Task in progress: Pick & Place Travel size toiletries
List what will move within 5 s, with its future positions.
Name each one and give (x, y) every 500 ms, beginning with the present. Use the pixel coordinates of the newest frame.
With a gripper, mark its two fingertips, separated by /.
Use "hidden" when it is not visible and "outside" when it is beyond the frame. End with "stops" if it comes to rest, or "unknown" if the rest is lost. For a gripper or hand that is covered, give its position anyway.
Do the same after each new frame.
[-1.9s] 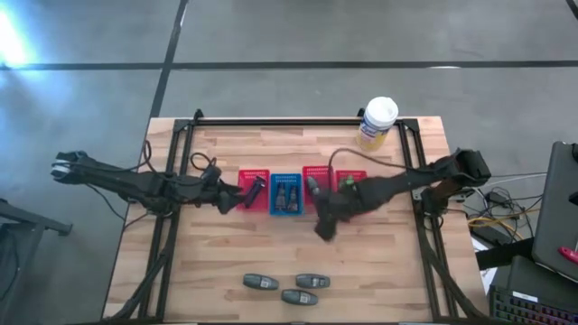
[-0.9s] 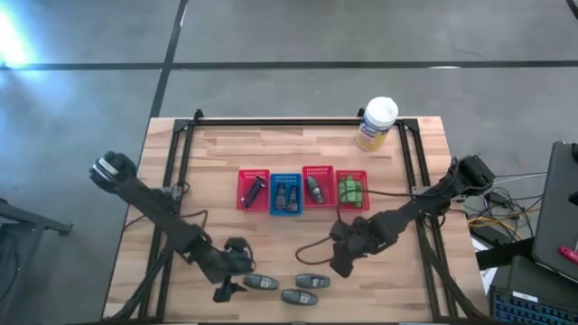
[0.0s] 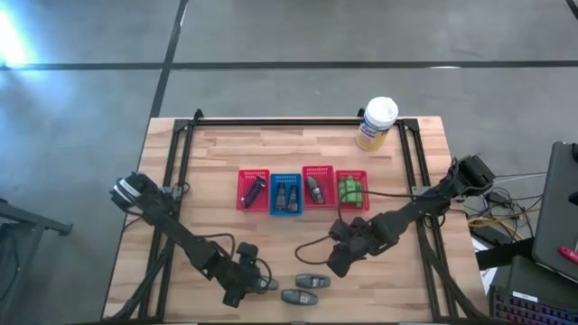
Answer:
gray mini bottle: (261, 283) (265, 280) (268, 246) (276, 237) (283, 236) (288, 233) (291, 231) (291, 232) (300, 222) (335, 182) (331, 183)
robot's left gripper: (259, 273)/(253, 292) (261, 270)/(258, 283) (263, 240)/(264, 254) (271, 229)/(272, 243) (283, 228)/(283, 242) (288, 226)/(289, 240) (288, 226)/(289, 240) (288, 226)/(289, 243) (283, 220)/(286, 244) (268, 215)/(274, 237) (267, 214)/(275, 236)
robot's right gripper: (331, 258)/(341, 243) (320, 259)/(330, 248) (297, 250)/(302, 246) (289, 236)/(294, 233) (287, 232)/(292, 229) (288, 234)/(292, 232) (289, 235)/(292, 233) (290, 235)/(292, 233) (292, 226)/(295, 224) (331, 186)/(337, 184) (330, 181)/(337, 176)

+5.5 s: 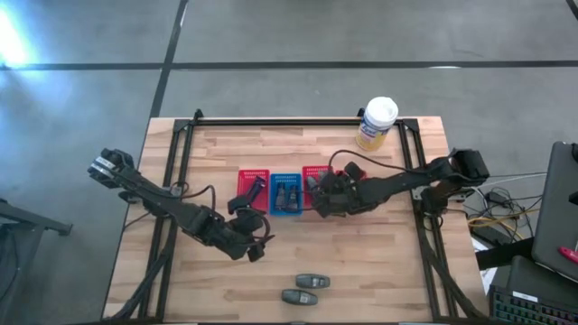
robot's right gripper: (323, 183)/(329, 177) (323, 198)/(331, 186) (326, 223)/(334, 210) (325, 203)/(332, 196) (323, 185)/(335, 176) (325, 184)/(331, 178) (324, 182)/(327, 179) (323, 178)/(325, 174) (323, 177)/(325, 173) (320, 196)/(323, 188) (320, 212)/(327, 198)

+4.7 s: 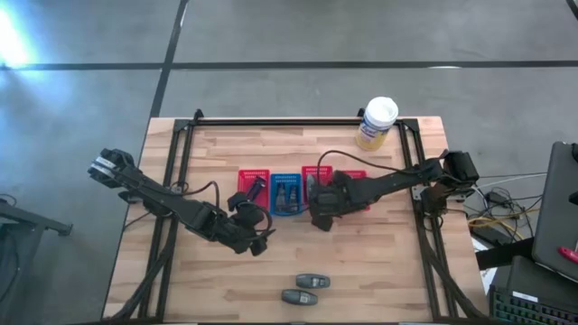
gray mini bottle: (312, 281) (312, 281) (312, 281) (312, 281) (312, 281) (312, 280) (312, 272) (319, 231) (316, 190) hidden (317, 190)
robot's left gripper: (266, 208)/(275, 228) (266, 209)/(275, 230) (266, 216)/(273, 238) (264, 229)/(267, 252) (262, 237)/(265, 260) (262, 237)/(265, 260) (262, 236)/(266, 259) (263, 228)/(269, 250) (263, 222)/(271, 243) stops
robot's right gripper: (319, 205)/(325, 193) (319, 206)/(329, 191) (325, 230)/(333, 213) (324, 274)/(326, 255) (321, 293)/(321, 270) (315, 293)/(315, 273) (311, 284)/(310, 270) (325, 234)/(321, 220) (326, 191)/(317, 182) (332, 185)/(322, 178) (331, 181)/(318, 171)

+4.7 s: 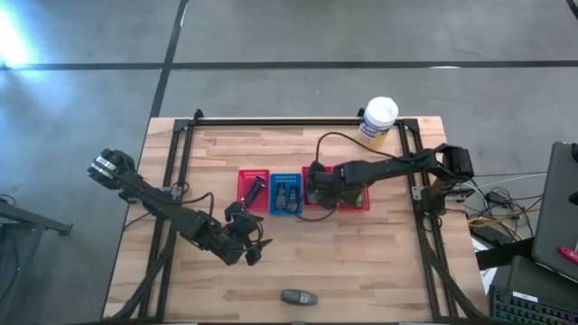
gray mini bottle: (299, 297) (299, 297) (299, 297) (301, 297) (303, 298) (309, 277) (316, 243) (324, 208) (326, 193) (325, 190) (324, 188)
robot's left gripper: (263, 218)/(272, 238) (264, 220)/(272, 241) (277, 242)/(276, 266) (294, 272)/(289, 297) (299, 286)/(295, 311) (295, 288)/(295, 308) (309, 268)/(314, 280) (323, 218)/(333, 224) (324, 186)/(335, 188) (322, 182)/(332, 182) (321, 188)/(330, 186)
robot's right gripper: (332, 187)/(320, 179) (327, 185)/(318, 170) (341, 227)/(346, 208) (359, 246)/(369, 226) (367, 247)/(376, 226) (369, 248)/(377, 228) (378, 233)/(392, 217) (378, 229)/(392, 216) (377, 217)/(392, 206) (384, 200)/(397, 191) (384, 199)/(396, 191)

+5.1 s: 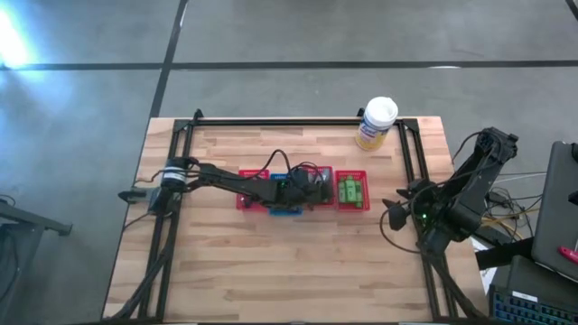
robot's left gripper: (320, 188)/(329, 185) (317, 186)/(330, 183) (324, 189)/(337, 189) (345, 221)/(351, 234) (331, 224)/(332, 235) (279, 184)/(278, 192) (235, 152)/(234, 156) (232, 156)/(232, 160) (227, 157)/(226, 162) (216, 152)/(211, 158) (230, 189)/(226, 206)
robot's right gripper: (383, 199)/(397, 190) (383, 200)/(397, 190) (383, 200)/(396, 191) (366, 222)/(373, 210) (358, 217)/(360, 206) (385, 152)/(395, 146) (396, 144)/(409, 136) stops

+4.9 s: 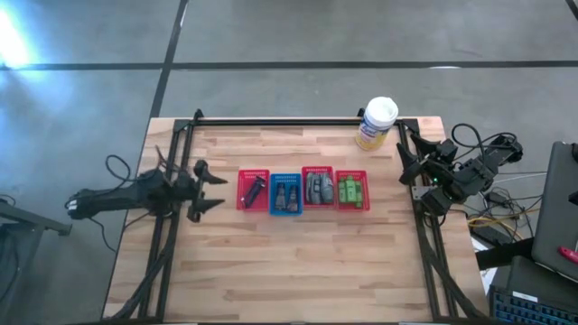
robot's right gripper: (397, 144)/(409, 136) (397, 144)/(408, 136) (398, 143)/(408, 137) (397, 144)/(409, 136) (395, 143)/(411, 133) (386, 142)/(401, 141) (396, 141)/(411, 142) (399, 142)/(415, 140) (410, 140)/(424, 141) (368, 177)/(370, 165) (365, 193)/(365, 177)

